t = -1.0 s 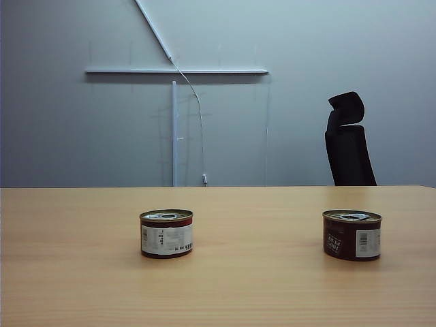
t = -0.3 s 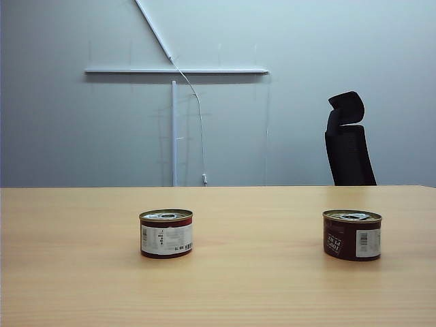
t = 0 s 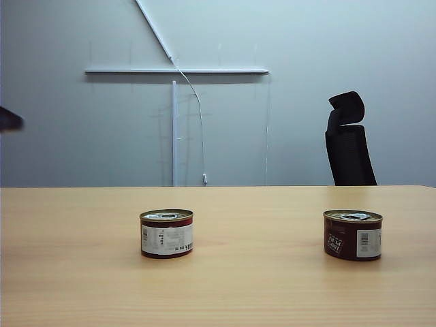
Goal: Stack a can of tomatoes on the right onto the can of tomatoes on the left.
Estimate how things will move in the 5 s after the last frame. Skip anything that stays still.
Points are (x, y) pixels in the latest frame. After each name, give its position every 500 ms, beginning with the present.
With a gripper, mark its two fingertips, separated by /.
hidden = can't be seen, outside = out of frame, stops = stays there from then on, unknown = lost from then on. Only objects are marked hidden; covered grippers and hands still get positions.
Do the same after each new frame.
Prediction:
dark red tomato can: (352, 235) (352, 235) (352, 235) (351, 235) (311, 209) (204, 171) (163, 189) (169, 193) (164, 191) (167, 200) (167, 200)
robot's left gripper: (18, 123)/(18, 123) (41, 158)/(41, 158) (41, 158)/(41, 158) (41, 156)/(41, 156) (41, 156)/(41, 156) (18, 153)/(18, 153) (18, 151)/(18, 151) (18, 151)/(18, 151) (18, 151)/(18, 151) (18, 151)/(18, 151) outside
robot's right gripper: outside (410, 152)/outside (384, 206)/outside (344, 240)/(399, 233) (296, 218)/(325, 219) (170, 170)/(199, 177) (148, 203)/(179, 200) (145, 205)/(177, 202) (139, 203)/(171, 201) (123, 184)/(179, 184) outside

